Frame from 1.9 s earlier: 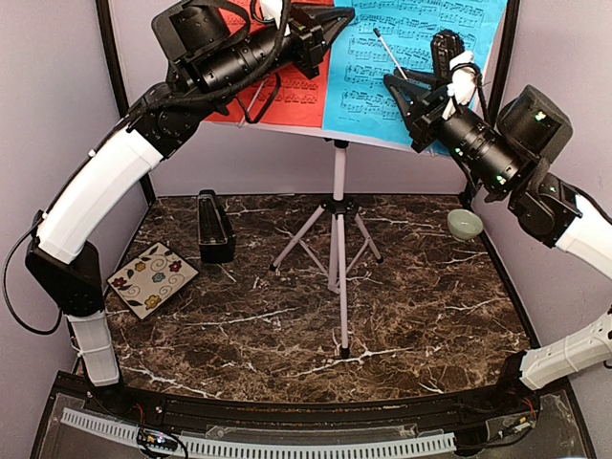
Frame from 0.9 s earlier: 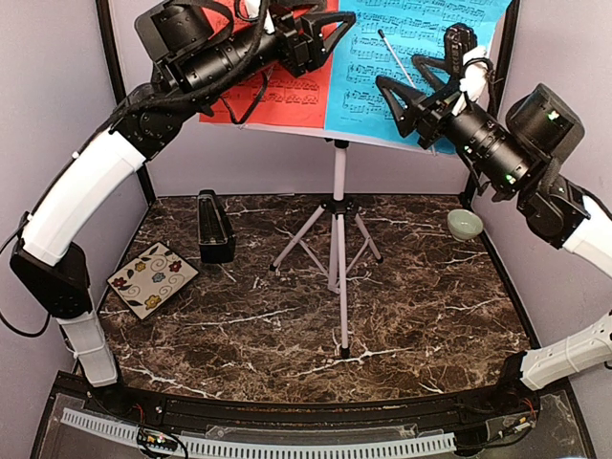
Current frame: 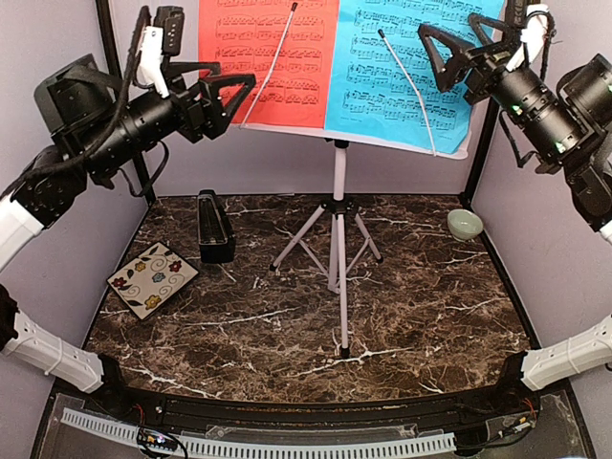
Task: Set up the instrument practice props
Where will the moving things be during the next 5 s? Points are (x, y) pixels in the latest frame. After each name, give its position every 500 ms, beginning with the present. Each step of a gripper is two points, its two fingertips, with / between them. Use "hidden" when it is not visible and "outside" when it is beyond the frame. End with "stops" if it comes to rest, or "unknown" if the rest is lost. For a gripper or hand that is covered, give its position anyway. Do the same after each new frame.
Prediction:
black metronome: (216, 229) (216, 229) (216, 229) (216, 229) (217, 230) (219, 233) (224, 239) (225, 279) (242, 311) stops
clear plastic metronome cover: (211, 221) (211, 221) (211, 221) (211, 221) (212, 222) (215, 225) (219, 231) (219, 270) (236, 305) stops
blue sheet music: (411, 65) (411, 67) (401, 77) (398, 78) stops
robot's left gripper: (219, 67)/(253, 78) (167, 146)/(196, 144) (159, 201)/(183, 190) (178, 226)/(205, 218) (190, 212)/(221, 206) (199, 206)/(228, 202) (208, 214)/(228, 213) (206, 255)/(228, 254) (220, 284)/(253, 283) (187, 235)/(218, 222) (217, 254)/(235, 248)
robot's right gripper: (420, 26)/(468, 16) (395, 113)/(422, 74) (357, 214)/(369, 152) (311, 310)/(325, 257) (307, 309)/(333, 267) (309, 298)/(341, 259) (311, 296)/(344, 258) (310, 294)/(343, 256) (306, 299)/(338, 261) (301, 303)/(333, 265) (295, 305)/(326, 268)

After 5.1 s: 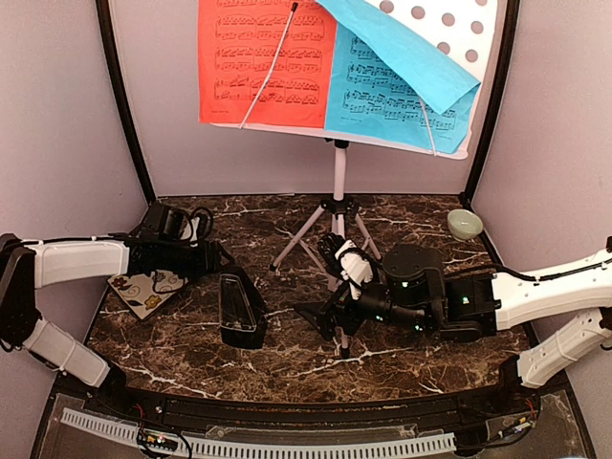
black metronome: (242, 311) (248, 312) (273, 315) (274, 315) (274, 315) (281, 313) (289, 296) (292, 280) (289, 289) (290, 287) (290, 279)
clear plastic metronome cover: (236, 305) (243, 306) (272, 308) (273, 308) (273, 308) (282, 307) (298, 293) (310, 281) (310, 289) (310, 287) (309, 279)
robot's left gripper: (215, 268)/(233, 262) (215, 322)/(229, 320) (241, 325)/(256, 328) (212, 296)/(230, 297) (204, 296)/(227, 300) (210, 298)/(231, 304) (221, 299)/(237, 314) (221, 287)/(237, 324) (241, 300)/(255, 346) (241, 291)/(261, 327) (242, 293)/(257, 316)
robot's right gripper: (295, 306)/(326, 270) (295, 307)/(327, 272) (275, 283)/(314, 257) (250, 285)/(294, 269) (252, 302)/(287, 291) (257, 302)/(286, 292) (271, 263)/(300, 251) (287, 276)/(307, 257) (287, 283)/(303, 262) (287, 276)/(305, 258) (287, 272)/(305, 256)

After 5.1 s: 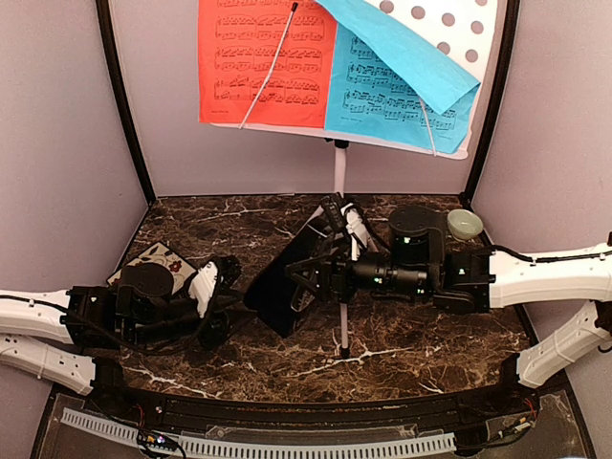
black metronome: (290, 277) (274, 291) (256, 304) (256, 308) (255, 310) (247, 314) (231, 322) (231, 322) (232, 322) (233, 317) (228, 309)
clear plastic metronome cover: (309, 277) (285, 289) (256, 300) (256, 303) (252, 305) (241, 308) (225, 317) (225, 317) (225, 316) (224, 310) (219, 301)
robot's left gripper: (242, 294)/(254, 312) (206, 264)/(231, 282) (186, 265)/(212, 267) (185, 266)/(212, 266) (188, 272)/(216, 273) (189, 275)/(217, 275) (189, 259)/(214, 258) (210, 292)/(238, 299) (210, 303)/(239, 306) (212, 296)/(238, 299) (220, 269)/(244, 279)
robot's right gripper: (287, 270)/(306, 255) (275, 273)/(297, 259) (237, 297)/(264, 283) (225, 300)/(264, 282) (239, 307)/(274, 289) (229, 323)/(259, 303) (217, 345)/(243, 321) (249, 328)/(272, 305) (259, 324)/(286, 302) (268, 323)/(296, 301) (284, 323)/(309, 296)

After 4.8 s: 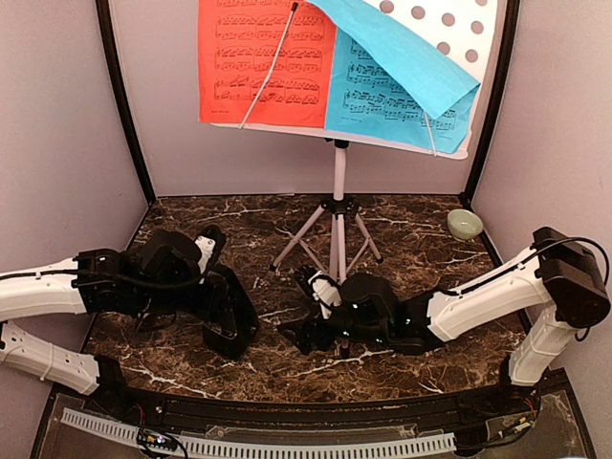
black metronome: (229, 314) (227, 300) (225, 286) (224, 278) (226, 280) (226, 278) (230, 277) (239, 271) (241, 269) (243, 271) (255, 291)
clear plastic metronome cover: (219, 306) (219, 291) (220, 276) (221, 268) (223, 269) (223, 267) (226, 266) (230, 261) (229, 262) (230, 266) (244, 287)
robot's left gripper: (213, 286)/(238, 296) (218, 251)/(245, 262) (217, 243)/(246, 256) (217, 240)/(246, 253) (219, 241)/(248, 254) (220, 240)/(249, 252) (225, 239)/(253, 252) (227, 238)/(253, 250) (223, 238)/(248, 250) (223, 239)/(247, 252) (240, 264)/(262, 278)
robot's right gripper: (279, 327)/(305, 303) (286, 314)/(305, 291) (270, 316)/(284, 298) (246, 315)/(258, 301) (249, 306)/(256, 298) (254, 299)/(254, 299) (258, 296)/(258, 295) (269, 289)/(269, 289) (270, 286)/(270, 286) (271, 288)/(271, 288) (269, 311)/(291, 288)

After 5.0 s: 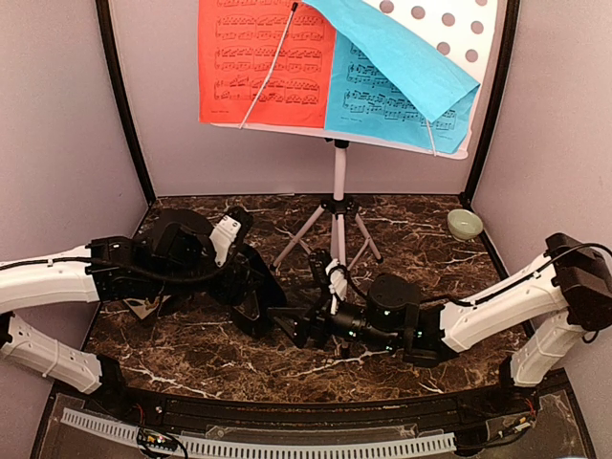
black metronome: (255, 292) (268, 307) (271, 311) (275, 315) stops
clear plastic metronome cover: (244, 288) (257, 303) (259, 305) (261, 308) (262, 310) (262, 310) (262, 310) (261, 309) (257, 310) (229, 285) (215, 303)
robot's left gripper: (240, 264)/(262, 278) (260, 281)/(279, 299) (262, 283)/(284, 305) (240, 284)/(265, 308) (247, 280)/(268, 302) (253, 279)/(269, 297) (254, 279)/(269, 298) (257, 279)/(269, 293) (249, 282)/(260, 297) (212, 235)/(226, 240) (214, 281)/(229, 283)
robot's right gripper: (269, 311)/(291, 288) (284, 304)/(308, 278) (292, 290)/(320, 267) (277, 275)/(307, 257) (272, 271)/(296, 263) (268, 276)/(289, 273) (269, 275)/(287, 272) (268, 273)/(284, 271) stops

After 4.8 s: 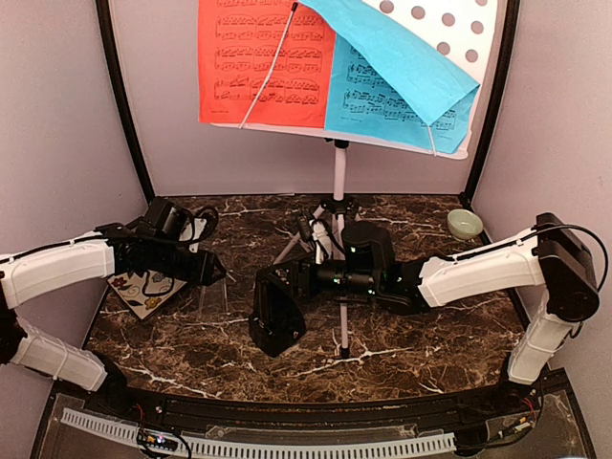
clear plastic metronome cover: (213, 298) (218, 309) (225, 307) stops
robot's left gripper: (210, 271)/(225, 274) (221, 288)/(236, 290) (223, 282)/(242, 285) (213, 276)/(227, 279) (234, 294)/(238, 296) (250, 298)/(253, 300) (252, 295)/(255, 298) (257, 299)/(260, 301) (260, 300)/(262, 302) (234, 291)/(244, 299) (241, 297)/(259, 313)

